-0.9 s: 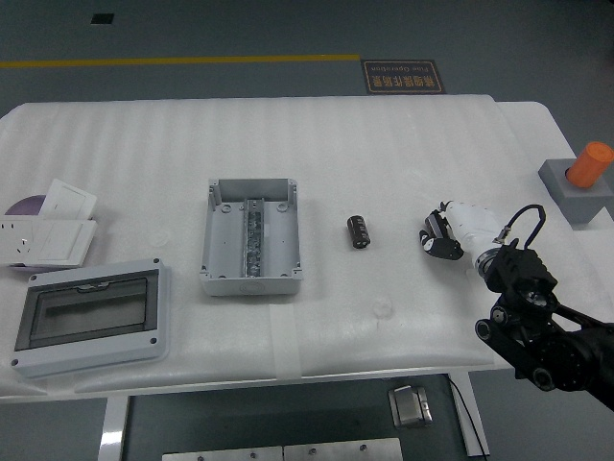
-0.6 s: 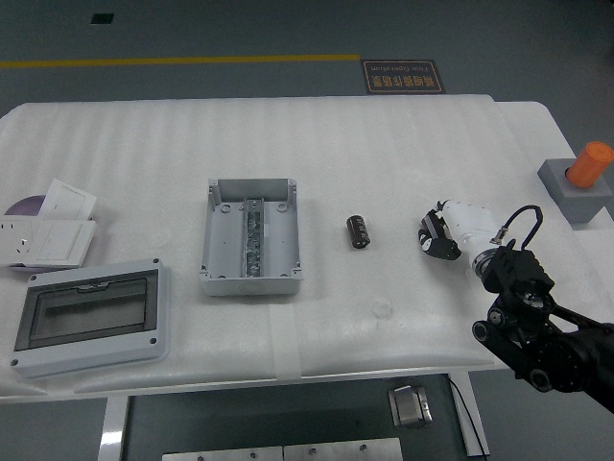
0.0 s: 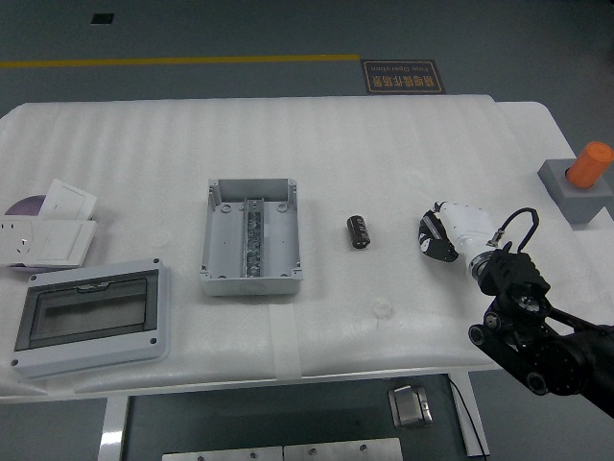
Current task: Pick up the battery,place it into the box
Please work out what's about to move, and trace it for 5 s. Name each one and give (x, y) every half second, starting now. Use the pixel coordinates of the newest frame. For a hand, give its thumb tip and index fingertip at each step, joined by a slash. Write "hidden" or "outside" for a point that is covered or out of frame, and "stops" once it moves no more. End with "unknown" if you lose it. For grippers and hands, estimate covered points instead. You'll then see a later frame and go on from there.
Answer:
black cylindrical battery: (434, 228) (431, 227) (409, 211) (324, 201) (276, 224) (276, 231) (274, 235) stops
black cylindrical battery: (359, 231) (359, 231) (359, 231) (359, 231) (359, 231) hidden (359, 231) (359, 231) (359, 228) (356, 222) (305, 206)
five-fingered robot hand: (421, 229)/(422, 221) (418, 228)/(420, 221) (397, 216)/(397, 205) (312, 212)/(309, 196) (266, 236)/(259, 213) (260, 234)/(255, 187) (336, 244)/(331, 199) (354, 247)/(349, 204) (357, 245)/(355, 209) (356, 239)/(349, 204) (307, 225)/(298, 185)

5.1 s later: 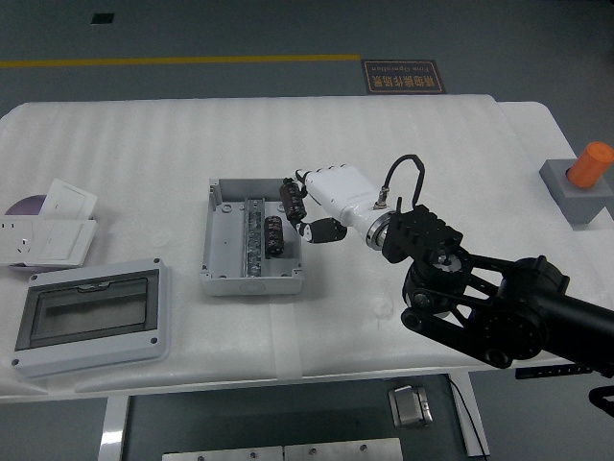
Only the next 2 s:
black cylindrical battery: (293, 202) (266, 236) (254, 256) stops
five-fingered robot hand: (295, 222)/(286, 181) (267, 246)/(265, 183) (335, 215)/(347, 153) (425, 172)/(456, 121) (448, 164)/(485, 120)

